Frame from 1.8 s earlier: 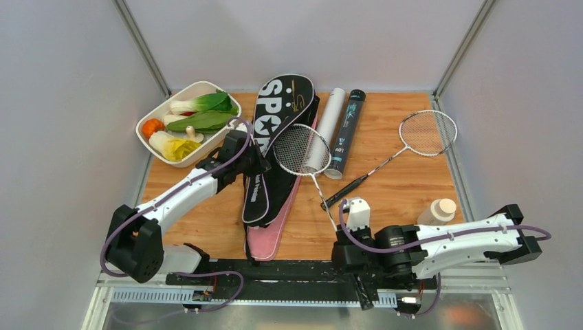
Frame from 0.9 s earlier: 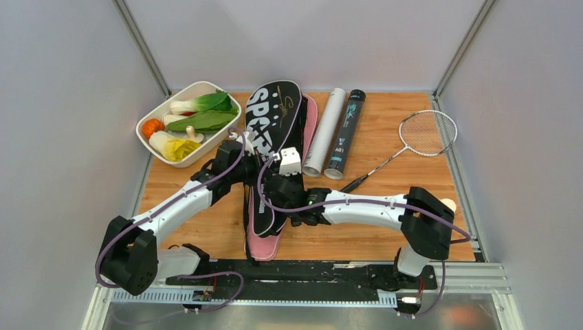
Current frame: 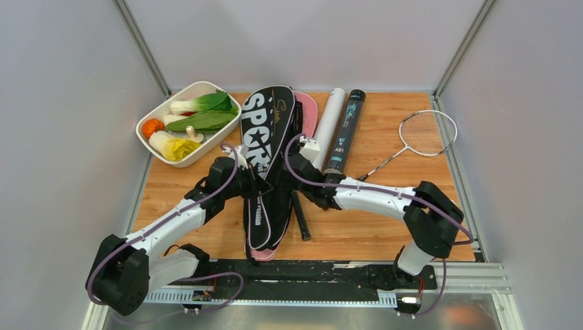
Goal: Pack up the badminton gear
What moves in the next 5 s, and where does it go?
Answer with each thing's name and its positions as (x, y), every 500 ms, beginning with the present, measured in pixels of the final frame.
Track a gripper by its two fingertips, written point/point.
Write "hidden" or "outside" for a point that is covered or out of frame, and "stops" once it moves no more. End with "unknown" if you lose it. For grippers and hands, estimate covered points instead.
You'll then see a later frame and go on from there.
black racket bag: (271, 163) (271, 164) (271, 165) (270, 164) (269, 163) (270, 160) (279, 161) (288, 166) (284, 170) stops
white badminton racket: (288, 167) (288, 167) (287, 168) (284, 167) (278, 166) (274, 166) hidden hidden hidden hidden hidden
robot's left gripper: (271, 187)/(271, 187) (271, 191)/(271, 191) (271, 192)/(271, 192) (271, 191)/(271, 191) (271, 185)/(271, 185) (267, 185)/(267, 185) (267, 187)/(267, 187) (263, 184)/(263, 184) (260, 199)/(260, 199) stops
robot's right gripper: (276, 174)/(288, 176) (297, 188)/(311, 186) (300, 214)/(309, 212) (294, 210)/(297, 210) (277, 201)/(281, 203) (268, 201)/(272, 203) (258, 202)/(262, 205) (260, 185)/(275, 193) (312, 162)/(327, 171) (363, 173)/(373, 188) (354, 174)/(362, 187)

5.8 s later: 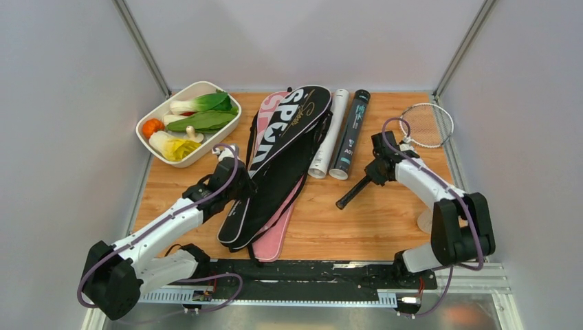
black racket bag: (279, 165) (280, 162) (281, 161) (281, 160) (282, 156) (281, 152) (280, 151) (280, 155) stops
white badminton racket: (395, 155) (363, 143) (344, 162) (317, 187) (322, 212) (321, 231) (298, 211) (300, 220) stops
robot's left gripper: (255, 186)/(255, 186) (260, 184)/(260, 184) (264, 184)/(264, 184) (268, 183)/(268, 183) (268, 176)/(268, 176) (266, 170)/(266, 170) (269, 171)/(269, 171) (272, 178)/(272, 178) stops
robot's right gripper: (370, 175)/(372, 177) (358, 164)/(362, 165) (333, 197)/(337, 197) (320, 235)/(324, 234) (327, 260)/(331, 259) (332, 280)/(337, 279) (299, 244)/(304, 243) (282, 196)/(287, 194) (302, 234)/(319, 232) (293, 230)/(306, 229) (294, 224)/(297, 224)

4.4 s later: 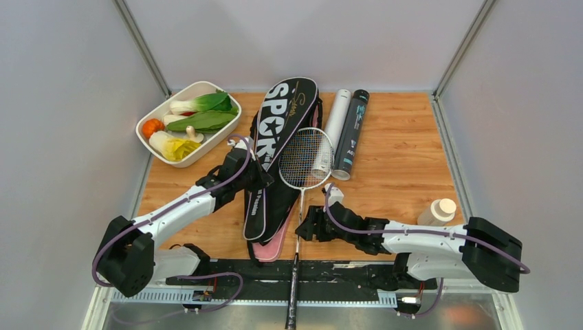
black racket bag: (280, 157) (280, 157) (278, 158) (273, 161) (273, 164) (274, 166) (272, 167) (271, 169) stops
white badminton racket: (300, 220) (300, 220) (298, 214) (297, 203) (293, 195) (285, 178) (277, 173) hidden hidden hidden hidden
robot's left gripper: (273, 180)/(273, 180) (273, 181)/(273, 181) (274, 183)/(274, 183) (277, 186)/(277, 186) (274, 188)/(274, 188) (275, 193)/(275, 193) (274, 192)/(274, 192) (272, 195)/(272, 195) (271, 197)/(271, 197) (270, 201)/(278, 200) (274, 205)/(276, 204)
robot's right gripper: (296, 231)/(310, 230) (292, 226)/(301, 226) (295, 217)/(296, 217) (294, 200)/(294, 200) (289, 192)/(289, 192) (280, 166)/(280, 166) (272, 156)/(272, 156) (266, 160)/(275, 164) (277, 176)/(294, 178) (285, 191)/(303, 196) (283, 190)/(299, 195)

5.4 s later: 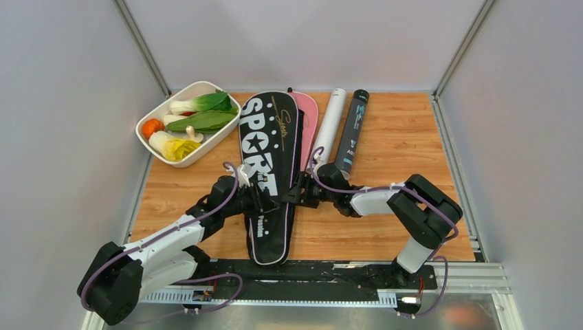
black racket bag: (271, 171) (270, 171) (271, 171) (271, 171) (271, 171) (271, 171) (271, 171) (271, 170) (275, 166) (300, 150) (309, 153)
robot's left gripper: (275, 207)/(278, 206) (266, 177)/(275, 174) (239, 118)/(252, 112) (244, 152)/(255, 147) (251, 190)/(259, 187) (255, 188)/(259, 187) (255, 189)/(259, 187) (255, 189)/(259, 187) (256, 173)/(263, 170) (237, 117)/(250, 112) (219, 111)/(231, 101)
robot's right gripper: (281, 199)/(292, 201) (290, 191)/(290, 192) (300, 175)/(300, 175) (291, 196)/(291, 196) (283, 192)/(291, 192) (286, 183)/(301, 184) (282, 177)/(299, 178) (281, 175)/(296, 176) (285, 163)/(285, 163) (306, 148)/(306, 148) (333, 166)/(333, 165)

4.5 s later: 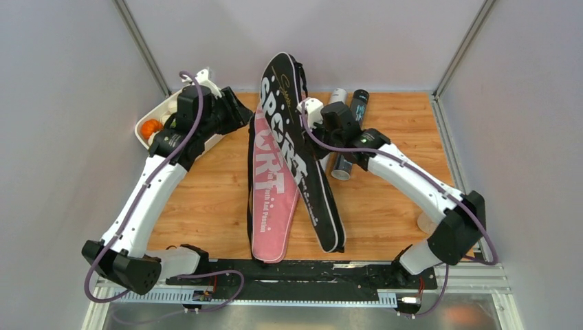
black racket bag: (299, 150) (309, 152) (312, 171) (314, 186) (314, 186) (317, 189) (317, 196) (311, 204) (307, 207) stops
robot's left gripper: (239, 117)/(251, 112) (220, 110)/(232, 101) (210, 158)/(220, 143) (210, 169)/(219, 153) (211, 170)/(220, 154) (210, 165)/(218, 148) (218, 174)/(219, 172) (219, 177)/(219, 177) (218, 180)/(218, 180) stops
robot's right gripper: (304, 148)/(304, 148) (332, 163)/(332, 163) (335, 188)/(335, 188) (332, 196)/(332, 195) (330, 196)/(331, 196) (331, 196)/(331, 196) (327, 198)/(329, 191) (265, 186)/(276, 173) (237, 205)/(246, 199) (225, 203)/(235, 202) (227, 203)/(237, 202)

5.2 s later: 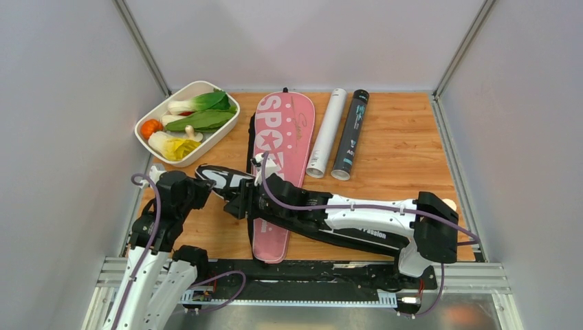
robot's left gripper: (212, 181)/(212, 181) (213, 183)/(213, 183) (212, 185)/(212, 185) (211, 189)/(211, 189) (212, 192)/(212, 192) (213, 193)/(213, 193) (214, 192)/(214, 192) (214, 193)/(214, 193) (214, 193)/(214, 193) (208, 188)/(208, 188) (204, 181)/(204, 181)
robot's right gripper: (226, 206)/(237, 203) (236, 217)/(246, 209) (227, 220)/(238, 200) (241, 215)/(243, 200) (233, 214)/(234, 203) (231, 209)/(230, 201) (233, 214)/(230, 210) (225, 208)/(222, 205) (223, 205)/(223, 205) (230, 204)/(230, 204) (249, 205)/(249, 205)

